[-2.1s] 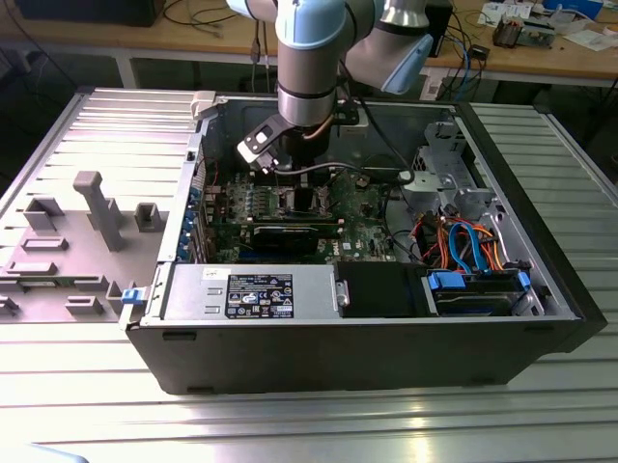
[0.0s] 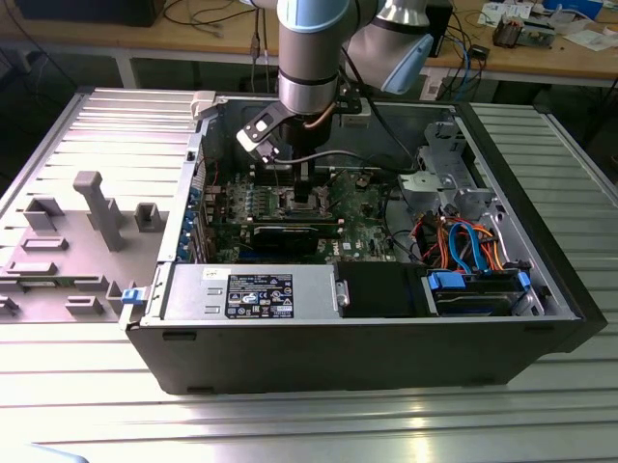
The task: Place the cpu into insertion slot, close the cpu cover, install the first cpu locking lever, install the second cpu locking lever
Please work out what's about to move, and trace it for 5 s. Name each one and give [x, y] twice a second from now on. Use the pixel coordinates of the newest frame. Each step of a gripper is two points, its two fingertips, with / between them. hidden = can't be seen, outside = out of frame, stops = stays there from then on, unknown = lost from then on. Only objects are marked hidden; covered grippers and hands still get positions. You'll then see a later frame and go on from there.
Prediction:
gripper: [301, 202]/[300, 188] [300, 199]/[300, 193] [300, 196]/[300, 196] [300, 196]/[300, 196] [300, 196]/[300, 196] [300, 196]/[300, 196] [301, 192]/[301, 191] [301, 192]/[301, 191] [301, 191]/[301, 190] stops

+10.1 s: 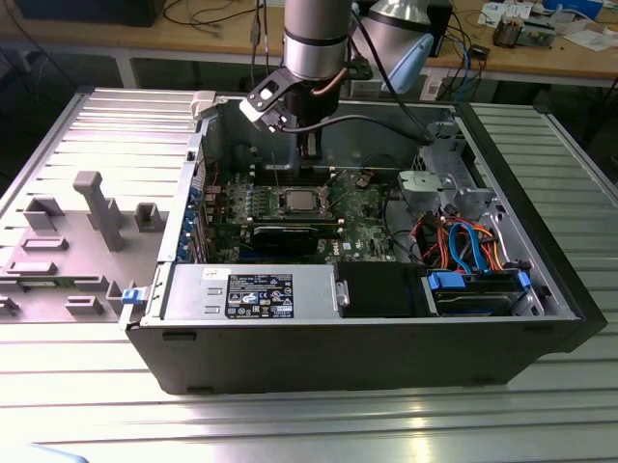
gripper: [305, 176]/[305, 175] [306, 174]/[306, 174] [307, 174]/[307, 174] [307, 173]/[307, 173] [308, 170]/[308, 170] [308, 169]/[308, 169] [308, 169]/[308, 169] [310, 169]/[310, 169] [312, 169]/[312, 169] [314, 169]/[314, 168] [317, 169]/[317, 169]

